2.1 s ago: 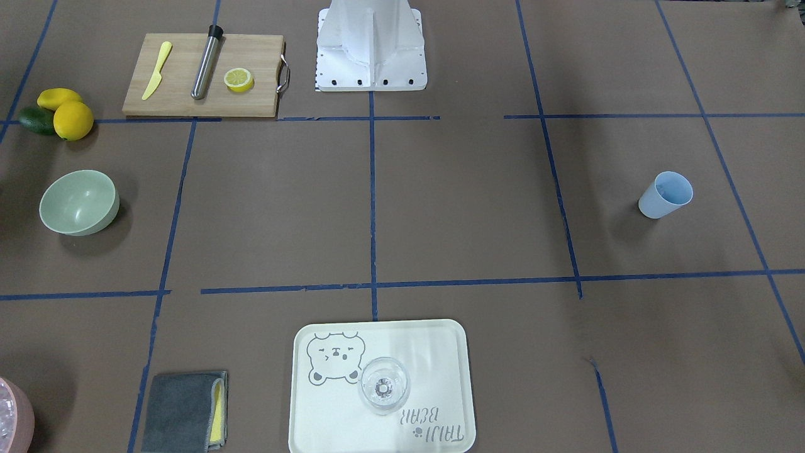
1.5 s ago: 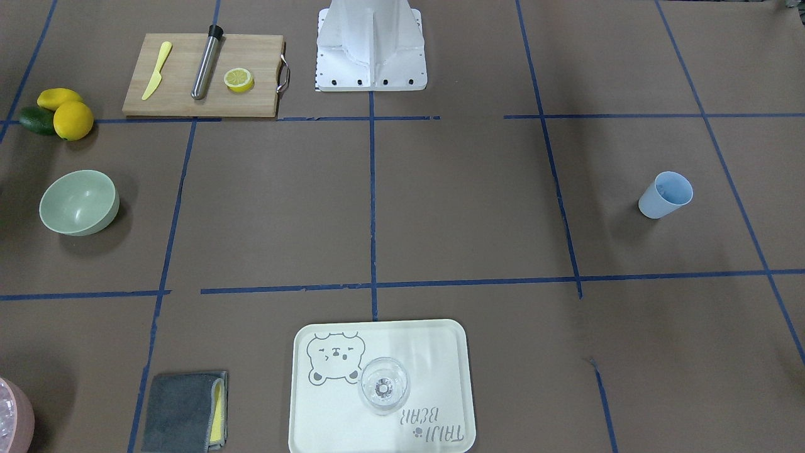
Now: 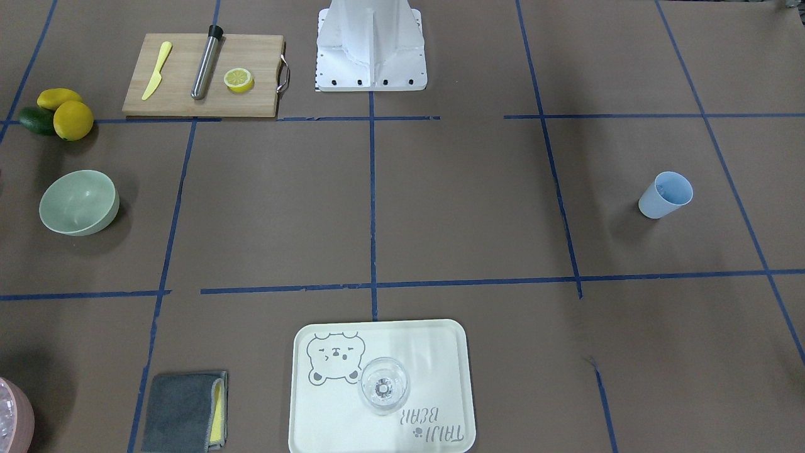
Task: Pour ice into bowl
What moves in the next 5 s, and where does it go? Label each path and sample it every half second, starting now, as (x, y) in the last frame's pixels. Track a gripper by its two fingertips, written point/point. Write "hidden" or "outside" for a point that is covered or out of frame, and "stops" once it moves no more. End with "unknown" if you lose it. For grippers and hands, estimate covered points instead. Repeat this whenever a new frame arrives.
pale green bowl: (79, 203) (79, 203) (79, 203) (80, 202) (91, 201) (142, 198) (193, 195) (290, 191) (379, 199) (447, 209) (461, 202)
robot's right gripper: outside (56, 191)/(8, 210) (69, 199)/(22, 217) (74, 206)/(29, 221) (61, 217)/(55, 219) (80, 215)/(77, 216) (160, 207)/(158, 208) (262, 203)/(260, 204) (349, 204)/(346, 205) (424, 212)/(422, 212) (443, 200)/(440, 201)

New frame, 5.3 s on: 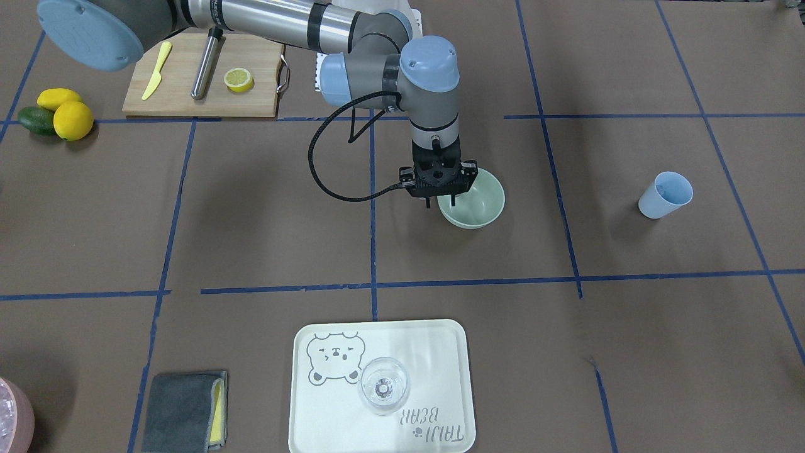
robot's left gripper: outside outside outside outside outside (797, 165)/(745, 145) (745, 151)/(700, 141) (680, 155)/(641, 151) (678, 165)/(639, 163) (670, 182)/(631, 181) (669, 185)/(631, 184)
robot's right gripper: (452, 204)/(431, 206) (409, 226)/(358, 231) (209, 232)/(150, 248) outside outside outside stops

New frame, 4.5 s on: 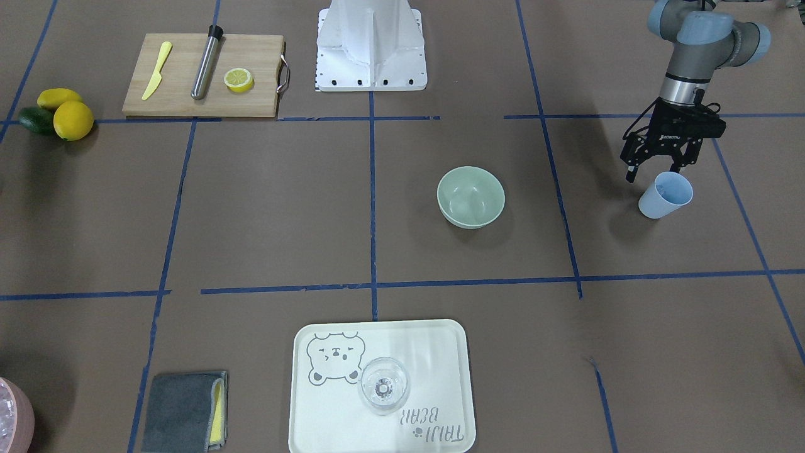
light blue cup: (665, 195) (666, 195) (666, 196) (667, 196) (668, 197) (669, 199) (669, 200) (673, 200) (678, 199) (661, 208) (637, 215)
clear ice cubes: hidden hidden hidden hidden hidden hidden hidden hidden (679, 199) (660, 208) (636, 215)
robot's left gripper: (669, 182)/(631, 181) (669, 185)/(631, 184) (677, 190)/(639, 190) (679, 200)/(640, 200) (678, 203)/(639, 203) (682, 206)/(645, 206) (685, 208)/(648, 208) (680, 210)/(652, 210) (693, 210)/(660, 207) (682, 219)/(642, 213) (642, 239)/(602, 231)

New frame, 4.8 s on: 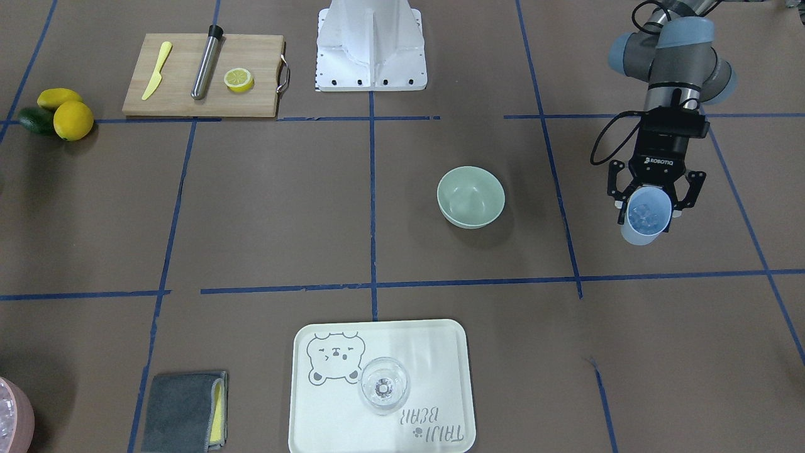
light blue cup: (646, 215) (624, 215) (601, 215) (576, 213) (547, 205) (527, 199) (525, 195) (522, 192) (518, 190) stops
clear ice cubes: (645, 215) (621, 216) (597, 216) (579, 216) hidden hidden hidden hidden hidden (474, 206) (472, 206)
robot's left gripper: (664, 228)/(624, 222) (630, 245)/(590, 239) (627, 234)/(587, 234) (595, 220)/(561, 223) (551, 209)/(526, 216) (535, 200)/(517, 208) (530, 196)/(520, 205) (517, 192)/(514, 200) (511, 188)/(512, 197) (511, 187)/(513, 197) (513, 186)/(518, 195)

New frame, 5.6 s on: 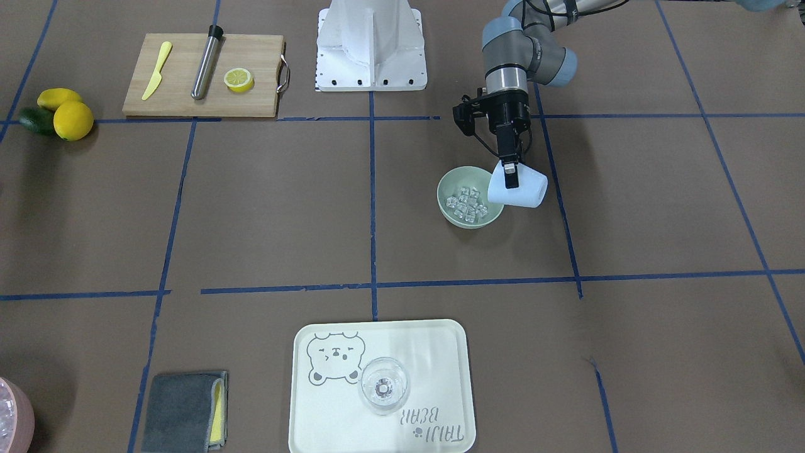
light blue cup: (517, 185) (511, 177) (505, 168) (500, 162) (497, 161) (520, 165) (597, 181) (650, 192) (671, 197) (692, 202) (685, 201)
robot's left gripper: (513, 185)/(520, 195) (513, 183)/(518, 193) (512, 167)/(508, 181) (507, 161)/(483, 168) (501, 166)/(467, 159) (530, 178)/(496, 169) (615, 198)/(580, 192) (669, 206)/(639, 203) (705, 212)/(676, 211) (707, 213)/(678, 213) (699, 212)/(670, 212)

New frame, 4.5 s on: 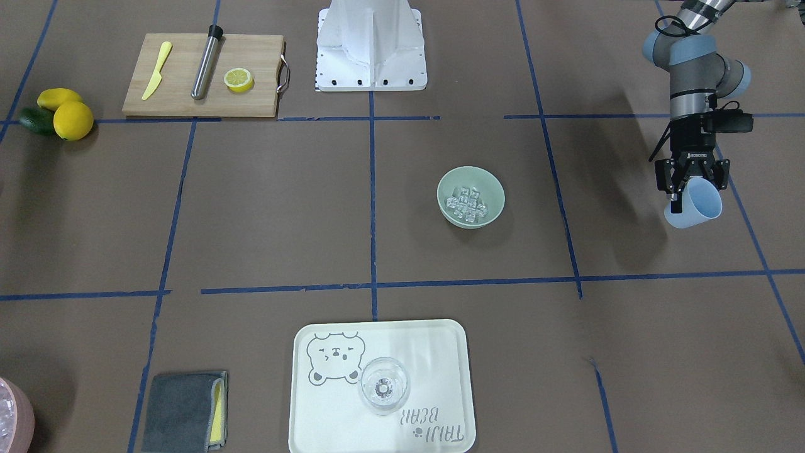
light blue cup: (693, 203) (684, 201) (676, 199) stops
robot's left gripper: (707, 213)/(678, 213) (697, 212)/(669, 212) (687, 210)/(658, 209) (692, 205)/(650, 203) (682, 199)/(638, 194) (705, 200)/(656, 193) (737, 202)/(686, 192) outside/(794, 190) outside outside outside
robot's right gripper: outside outside outside outside outside outside outside outside outside outside (8, 156)/outside

